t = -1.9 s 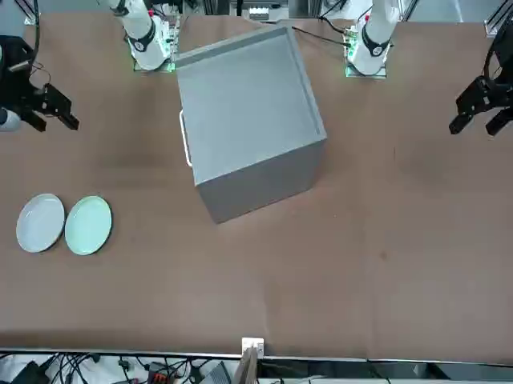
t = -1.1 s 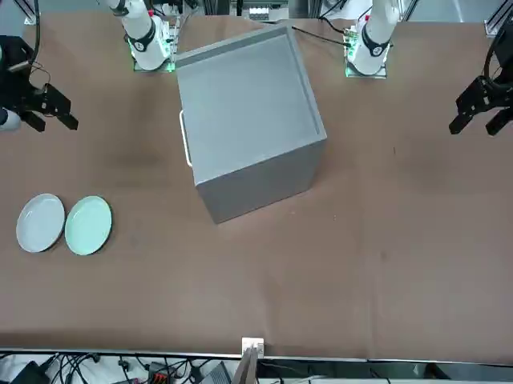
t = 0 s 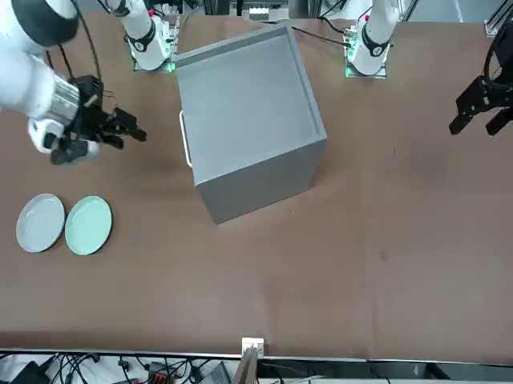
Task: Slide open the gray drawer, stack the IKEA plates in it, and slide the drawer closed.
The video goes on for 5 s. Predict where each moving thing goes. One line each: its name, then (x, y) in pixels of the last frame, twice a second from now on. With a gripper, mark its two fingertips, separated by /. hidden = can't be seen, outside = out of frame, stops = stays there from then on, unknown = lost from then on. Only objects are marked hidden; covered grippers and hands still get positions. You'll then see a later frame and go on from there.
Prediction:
gray drawer with white handle: (234, 130) (234, 130) (234, 130) (234, 130) (234, 130) (234, 130) (234, 130) (230, 132) (205, 140) (187, 146) (174, 150)
left gripper: (145, 138)/(123, 146) (163, 141)/(143, 154) (182, 141)/(163, 154) (186, 142)/(169, 155) (188, 142)/(174, 156) (188, 142)/(176, 158) (188, 144)/(177, 159) (187, 146)/(172, 161) (159, 150)/(147, 165) (139, 150)/(127, 165) (125, 150)/(114, 165)

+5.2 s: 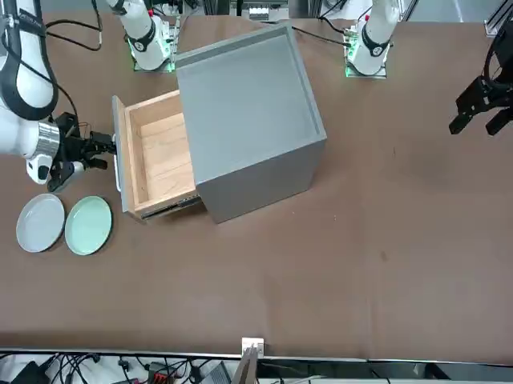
mint green plate: (88, 226) (88, 226) (88, 226) (88, 226) (88, 226) (88, 226) (88, 226) (88, 226) (87, 226) (84, 228) (69, 221)
left gripper: (118, 150)/(107, 166) (106, 153)/(90, 168) (85, 165)/(67, 178) (78, 188)/(65, 193) (79, 204)/(69, 205) (81, 207)/(69, 211) (83, 209)/(71, 213) (84, 209)/(75, 212) (81, 208)/(77, 210) (73, 210)/(70, 212) (53, 202)/(50, 205)

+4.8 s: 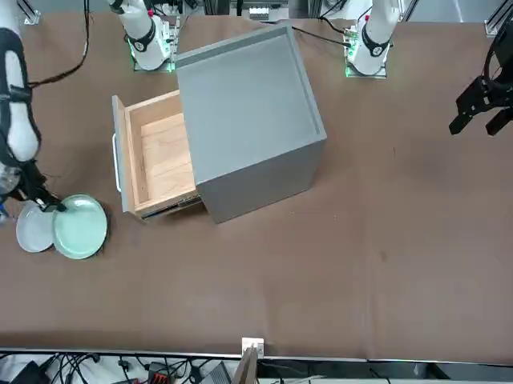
mint green plate: (79, 226) (58, 215) (43, 164) (87, 147) (130, 130) (144, 134) (160, 140) (167, 150) stops
left gripper: (65, 208)/(62, 210) (41, 196)/(38, 199) (22, 146)/(20, 149) (64, 135)/(62, 139) (106, 125)/(104, 129) (120, 130)/(119, 134) (138, 136)/(137, 140) (147, 137)/(132, 143) (120, 144)/(95, 148) (85, 166)/(66, 170) (51, 194)/(42, 196)

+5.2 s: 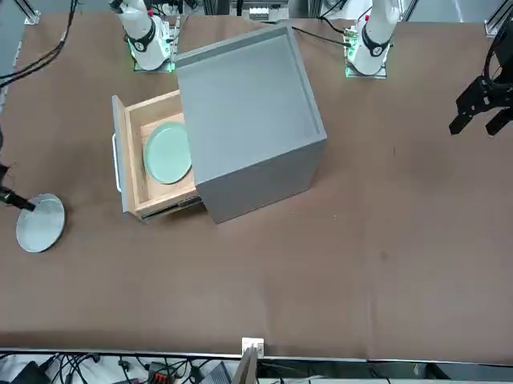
white plate: (40, 223) (40, 223) (40, 223) (40, 223) (40, 223) (30, 214) (20, 205) (10, 196) (43, 148) (99, 116) (130, 118)
left gripper: (34, 207)/(30, 210) (25, 215)/(18, 217) (27, 214)/(15, 216) (30, 215)/(18, 217) (31, 214)/(28, 216) outside outside outside outside (75, 114)/(74, 118) (106, 108)/(104, 112)

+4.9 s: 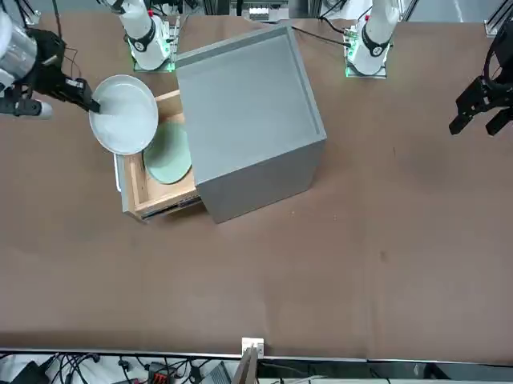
white plate: (123, 114) (148, 128) (157, 141) (165, 154) stops
left gripper: (99, 106)/(97, 110) (127, 114)/(124, 118) (138, 126)/(135, 130) (149, 139)/(146, 142) (141, 137)/(131, 137) (127, 130)/(106, 125) (112, 123)/(82, 114) (104, 133)/(76, 131) (95, 144)/(70, 147) (98, 161)/(83, 166) (109, 172)/(103, 175)

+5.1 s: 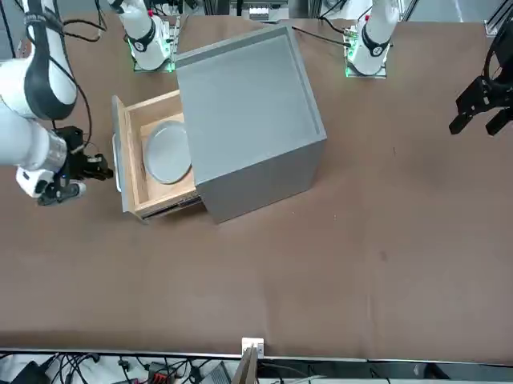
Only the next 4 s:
gray drawer with white handle: (168, 152) (178, 149) (196, 143) (212, 138) (227, 133) (234, 130) stops
white plate: (168, 152) (176, 150) (193, 144) (202, 142) hidden hidden hidden hidden hidden
left gripper: (112, 174)/(108, 177) (126, 174)/(124, 177) (145, 167)/(143, 170) (162, 158)/(161, 162) (178, 149)/(177, 153) (183, 147)/(181, 151) (164, 161)/(157, 165) (131, 170)/(112, 172) (113, 149)/(84, 152)

